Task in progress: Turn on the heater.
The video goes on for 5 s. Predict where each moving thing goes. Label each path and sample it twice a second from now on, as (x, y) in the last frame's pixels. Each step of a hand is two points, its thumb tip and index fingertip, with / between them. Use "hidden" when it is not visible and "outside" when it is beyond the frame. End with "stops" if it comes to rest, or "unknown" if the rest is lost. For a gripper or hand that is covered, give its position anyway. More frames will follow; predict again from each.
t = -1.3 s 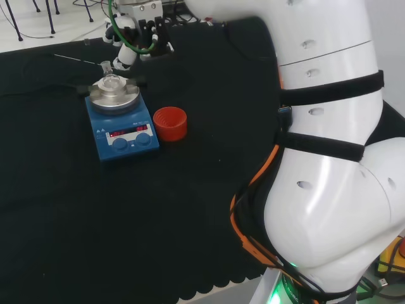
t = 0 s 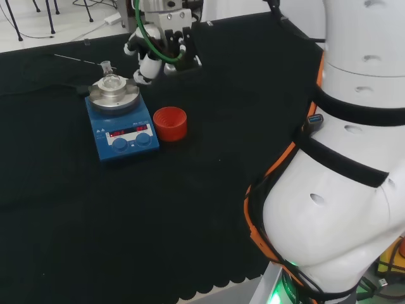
white and black robot hand: (142, 82)/(128, 52) (150, 98)/(133, 67) (158, 113)/(137, 83) (154, 117)/(128, 93) (153, 120)/(124, 100) (150, 124)/(122, 109) (149, 128)/(121, 117) (149, 133)/(121, 123) (149, 137)/(120, 129) (149, 140)/(121, 132) (149, 143)/(121, 135)

